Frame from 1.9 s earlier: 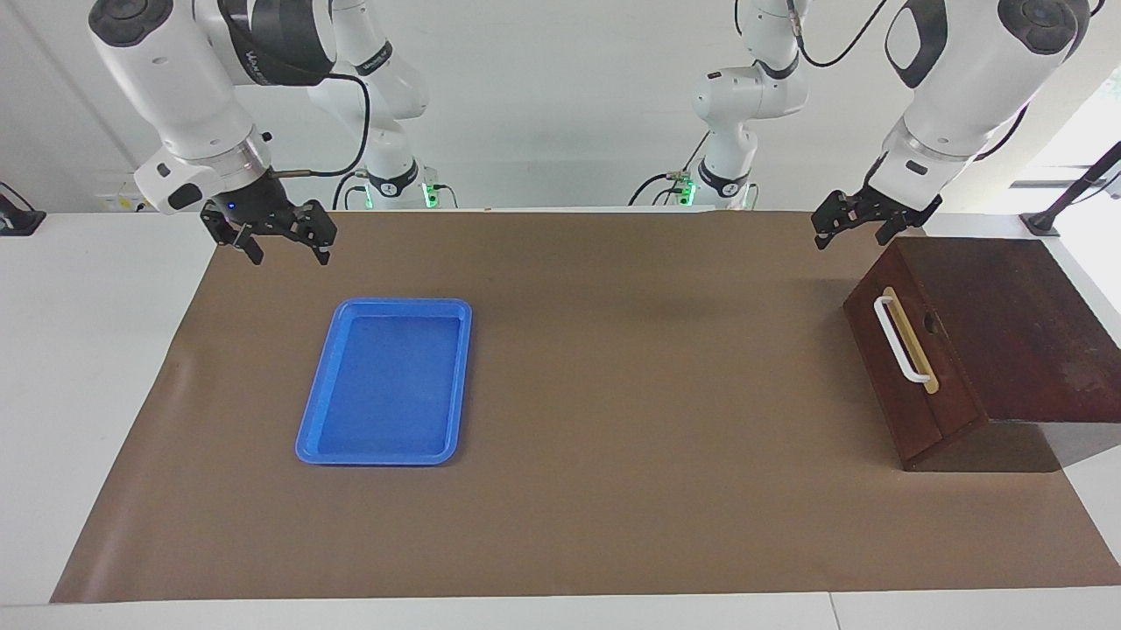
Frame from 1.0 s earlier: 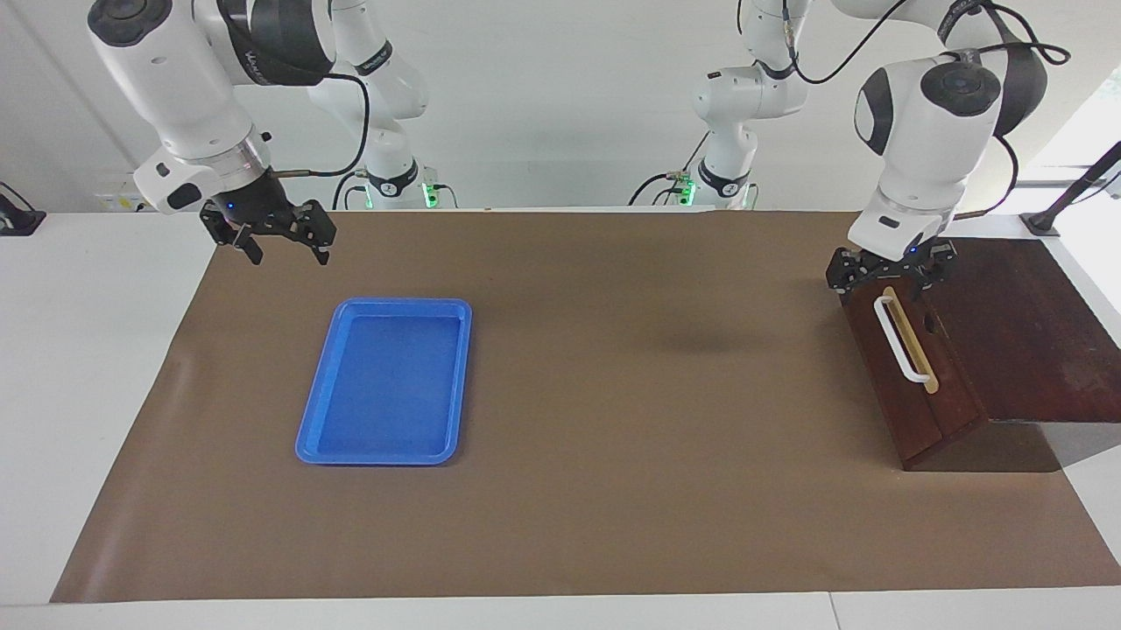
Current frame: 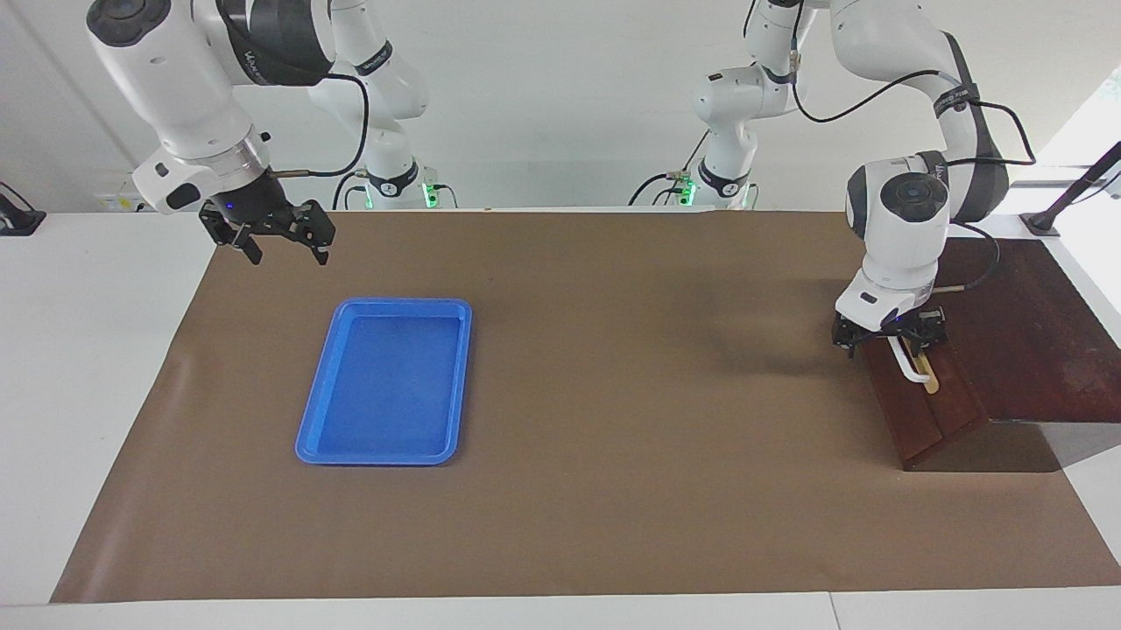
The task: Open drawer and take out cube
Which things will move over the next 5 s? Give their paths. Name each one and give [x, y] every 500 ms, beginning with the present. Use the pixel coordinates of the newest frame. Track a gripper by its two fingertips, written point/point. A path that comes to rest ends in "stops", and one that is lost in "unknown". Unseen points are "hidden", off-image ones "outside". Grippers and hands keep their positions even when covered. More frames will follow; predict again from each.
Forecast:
yellow cube: hidden [879, 326] [862, 326] [862, 326] [864, 326] [863, 326] [860, 326] [856, 326] [765, 311] [676, 301] [615, 297]
wooden drawer with white handle: [974, 347] [920, 347] [888, 347] stops
robot's left gripper: [853, 354]/[912, 352] [816, 361]/[872, 357] [759, 358]/[814, 354] [774, 334]/[829, 319] [881, 338]/[909, 303] [898, 345]/[883, 302] [881, 341]/[861, 300] [884, 331]/[868, 307] [788, 315]/[771, 289] [658, 312]/[645, 288] [621, 304]/[610, 282]
robot's right gripper: [260, 259]/[322, 260] [260, 259]/[321, 260] [260, 259]/[321, 260] [255, 259]/[317, 260] [254, 259]/[316, 260] [254, 259]/[316, 260] [253, 259]/[314, 260] [256, 257]/[315, 260] [363, 253]/[401, 275] [492, 273]/[513, 305] [553, 279]/[565, 314]

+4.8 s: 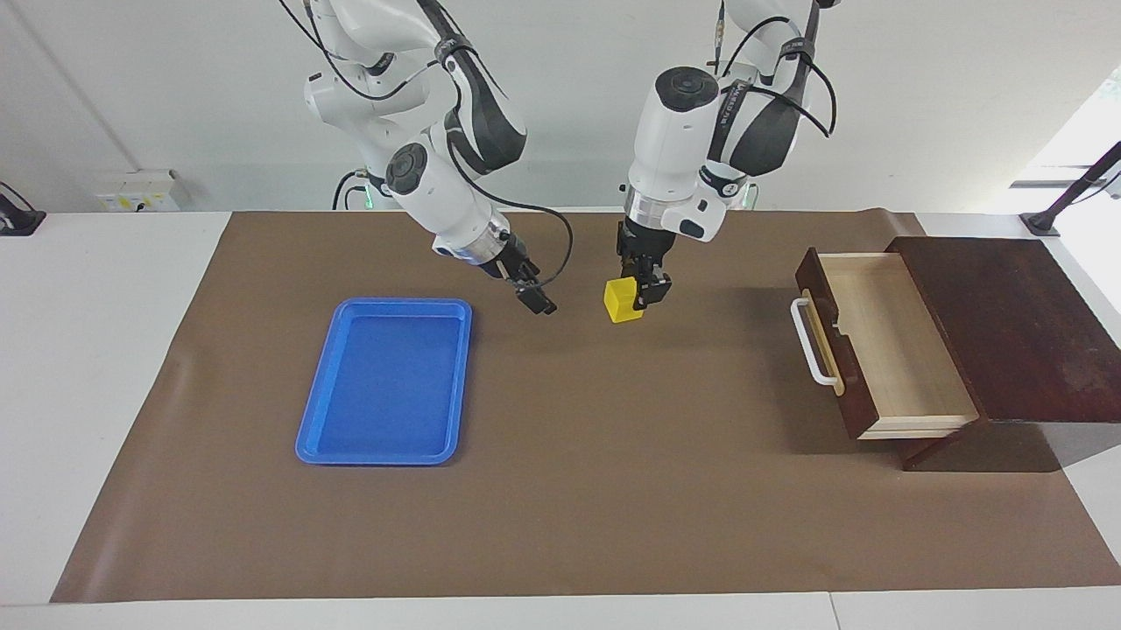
yellow cube: [624, 299] [602, 294] [596, 293] [592, 292] [590, 292] [572, 301] [547, 313] [464, 353] [404, 378] [389, 371] [385, 362]
wooden drawer with white handle: [888, 347] [888, 347] [888, 347] [888, 347] [888, 347] [888, 347] [888, 347] [896, 347] [940, 347] [968, 347] [974, 347]
robot's left gripper: [637, 308]/[625, 286] [611, 304]/[601, 281] [603, 302]/[594, 280] [604, 304]/[595, 283] [604, 304]/[595, 282] [628, 315]/[609, 278] [756, 348]/[734, 307] [835, 357]/[817, 314] [891, 353]/[873, 310] [922, 347]/[902, 305] [922, 346]/[904, 304]
robot's right gripper: [538, 276]/[553, 310] [564, 287]/[573, 325] [577, 282]/[587, 319] [583, 279]/[593, 316] [588, 292]/[593, 315] [591, 291]/[596, 315] [543, 313]/[543, 340] [443, 356]/[435, 385] [414, 374]/[407, 401] [394, 362]/[390, 388] [392, 357]/[388, 382]

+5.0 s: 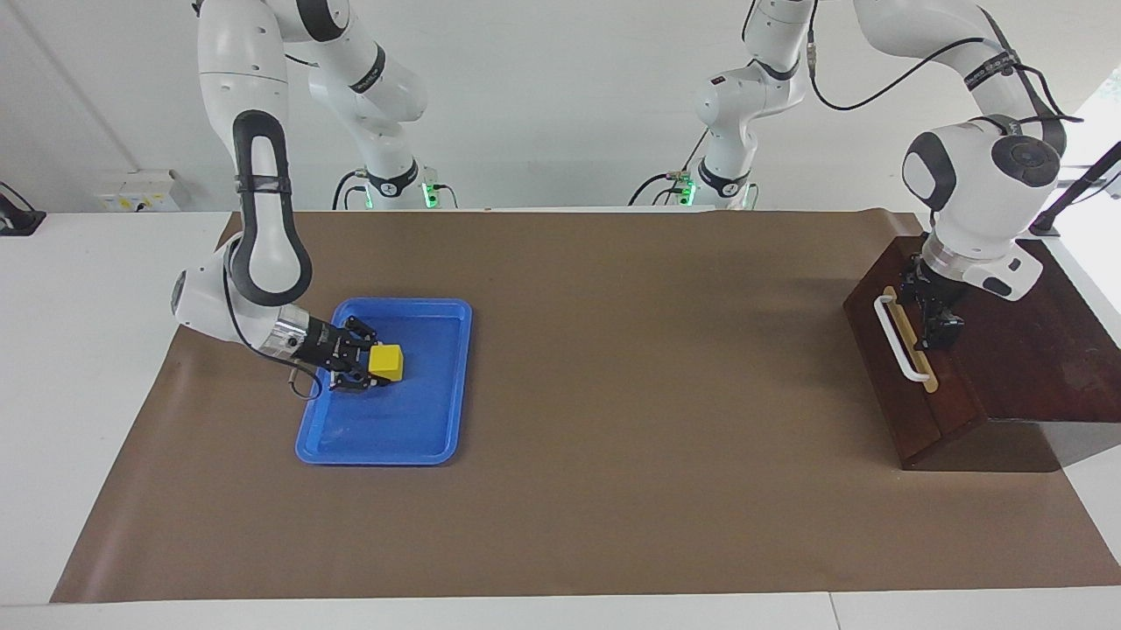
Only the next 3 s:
robot's left gripper: [922, 346]/[904, 304] [855, 289]/[873, 250] [816, 245]/[863, 229] [813, 247]/[867, 238] stops
robot's right gripper: [392, 357]/[388, 382] [393, 351]/[390, 375] [388, 342]/[382, 382] [371, 298]/[367, 341] [308, 244]/[337, 271] [241, 244]/[304, 238] [247, 241]/[310, 232]

